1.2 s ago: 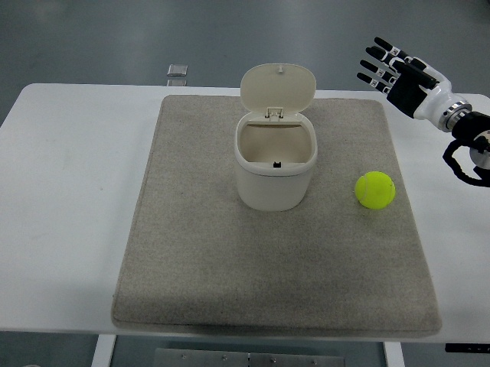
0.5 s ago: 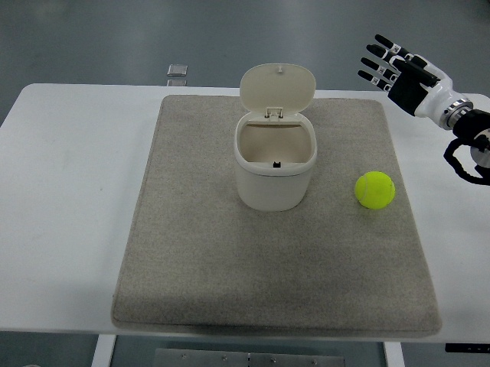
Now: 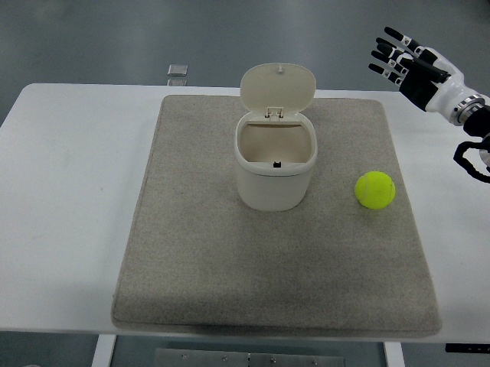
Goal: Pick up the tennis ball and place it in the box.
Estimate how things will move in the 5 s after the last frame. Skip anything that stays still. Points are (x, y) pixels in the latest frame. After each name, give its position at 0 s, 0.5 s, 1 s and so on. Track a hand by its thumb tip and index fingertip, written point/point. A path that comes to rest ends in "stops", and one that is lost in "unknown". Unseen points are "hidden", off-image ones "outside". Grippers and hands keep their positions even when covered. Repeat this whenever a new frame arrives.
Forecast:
yellow tennis ball: (374, 190) (374, 190) (374, 190) (374, 190) (374, 190) (374, 190) (375, 189) (379, 193) (376, 169) (354, 134) (311, 120)
black and white robot hand: (401, 61)/(385, 29) (427, 65)/(412, 28) (397, 105)/(387, 62) (397, 163)/(378, 110) (392, 201)/(365, 153) (382, 211)/(356, 168) (377, 209)/(355, 175) (378, 214)/(356, 182) (373, 191)/(353, 157) (349, 159)/(328, 122) (307, 146)/(283, 107)

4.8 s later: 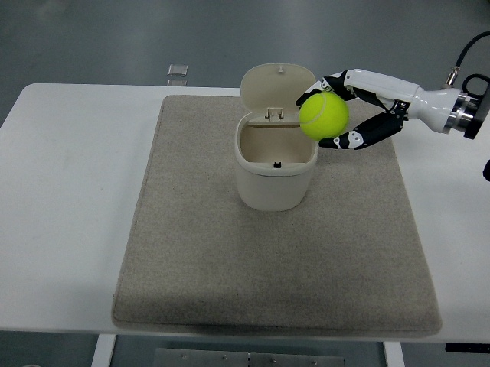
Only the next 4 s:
yellow tennis ball: (324, 116) (290, 125) (283, 134) (277, 161) stops
black and white robot hand: (319, 143)/(296, 103) (287, 151)/(263, 112) (281, 153)/(258, 112) (293, 154)/(265, 97) (340, 145)/(310, 85) (364, 116)/(351, 66) (393, 95)/(371, 56) (396, 92)/(376, 64) (397, 92)/(377, 66)

